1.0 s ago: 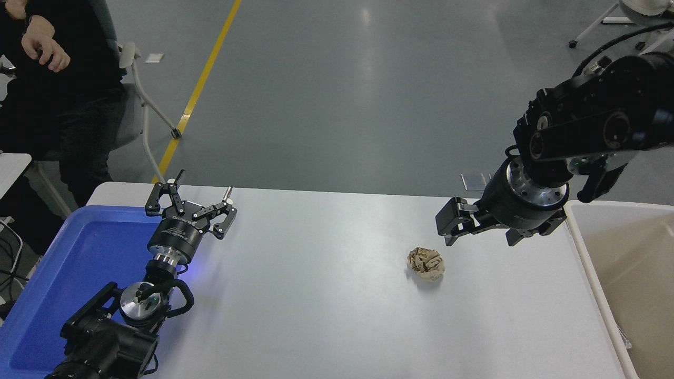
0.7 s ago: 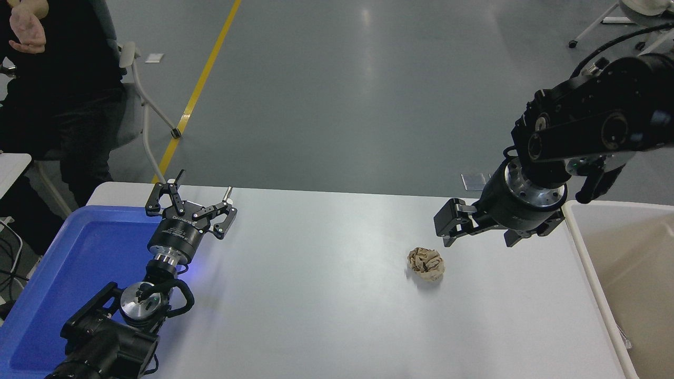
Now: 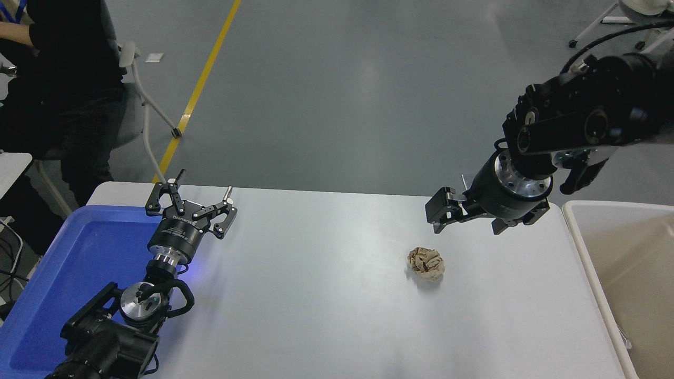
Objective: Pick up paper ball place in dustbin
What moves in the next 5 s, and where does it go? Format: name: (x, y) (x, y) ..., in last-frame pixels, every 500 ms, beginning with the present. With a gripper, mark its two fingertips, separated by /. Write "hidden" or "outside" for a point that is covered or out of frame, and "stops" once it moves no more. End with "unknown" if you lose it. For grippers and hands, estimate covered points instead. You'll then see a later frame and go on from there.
crumpled brown paper ball: (425, 263) (425, 263) (425, 263) (425, 263) (425, 263) (425, 263) (425, 263) (422, 265) (395, 239) (432, 183) (528, 85)
right gripper: (436, 230)/(450, 212) (414, 222)/(427, 204) (407, 217)/(419, 200) (412, 226)/(424, 214) (410, 237)/(421, 229) (407, 248)/(419, 242) (411, 259)/(421, 256) (415, 254)/(420, 262) (393, 222)/(397, 235) (433, 177)/(437, 167) (529, 83)/(536, 70)

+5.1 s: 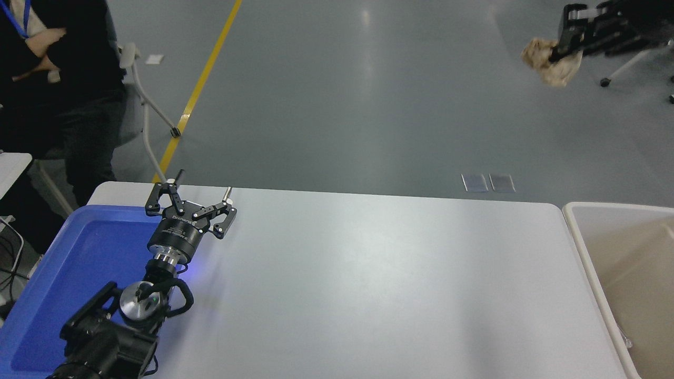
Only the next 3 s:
crumpled brown paper ball: (552, 61) hidden (670, 217) (651, 259) (633, 284) hidden hidden
right gripper: (553, 59)/(560, 46) outside outside (648, 263)/(654, 271) (660, 260)/(665, 273) outside (587, 191)/(614, 151)

